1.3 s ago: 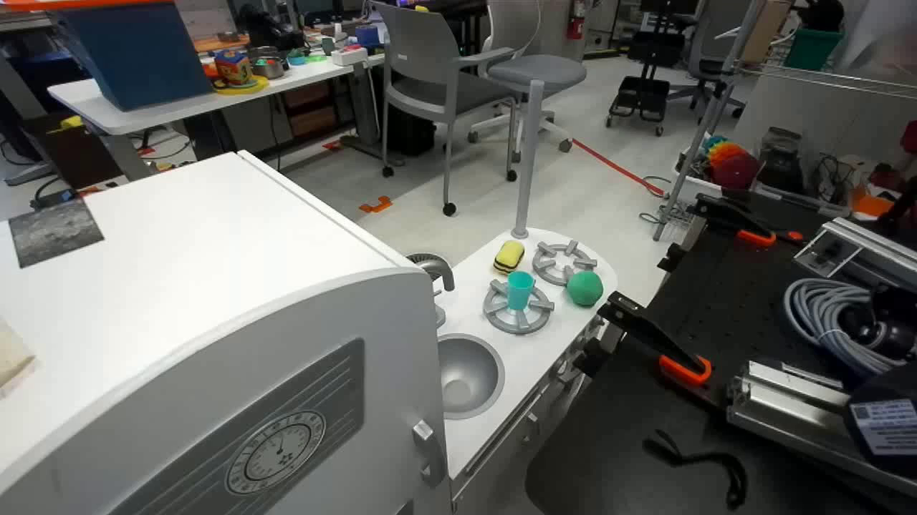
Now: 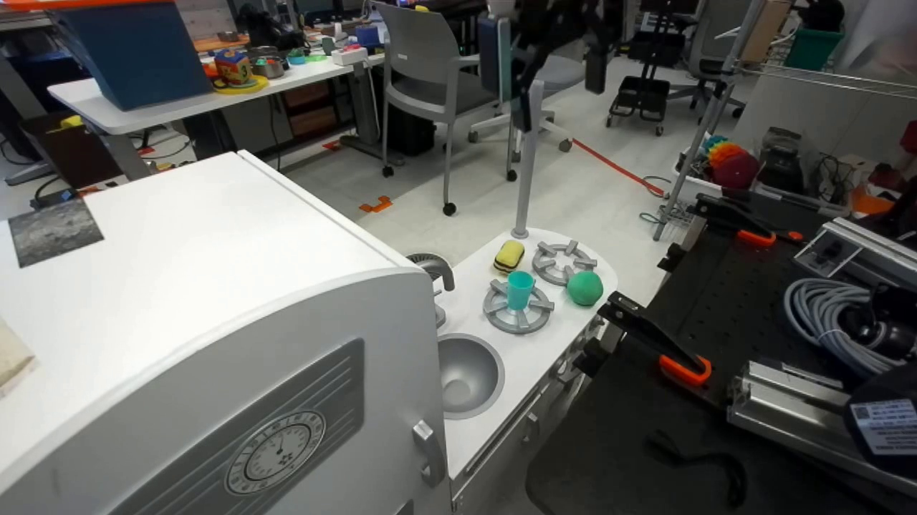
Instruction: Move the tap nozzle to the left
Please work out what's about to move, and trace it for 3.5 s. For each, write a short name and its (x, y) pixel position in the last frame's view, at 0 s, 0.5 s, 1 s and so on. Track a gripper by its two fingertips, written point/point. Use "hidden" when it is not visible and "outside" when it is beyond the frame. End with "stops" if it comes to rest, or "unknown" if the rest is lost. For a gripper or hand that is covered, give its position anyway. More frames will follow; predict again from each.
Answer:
gray curved tap nozzle: (430, 273) (430, 273) (430, 273) (430, 273) (431, 275) (433, 284) (431, 295) (428, 300)
gripper: (591, 90)/(525, 125) (507, 201)/(458, 232) (469, 247)/(432, 282) (436, 257)/(406, 297) (418, 267)/(392, 309) (424, 275)/(396, 315) (452, 311)/(416, 347) (485, 329)/(434, 361)

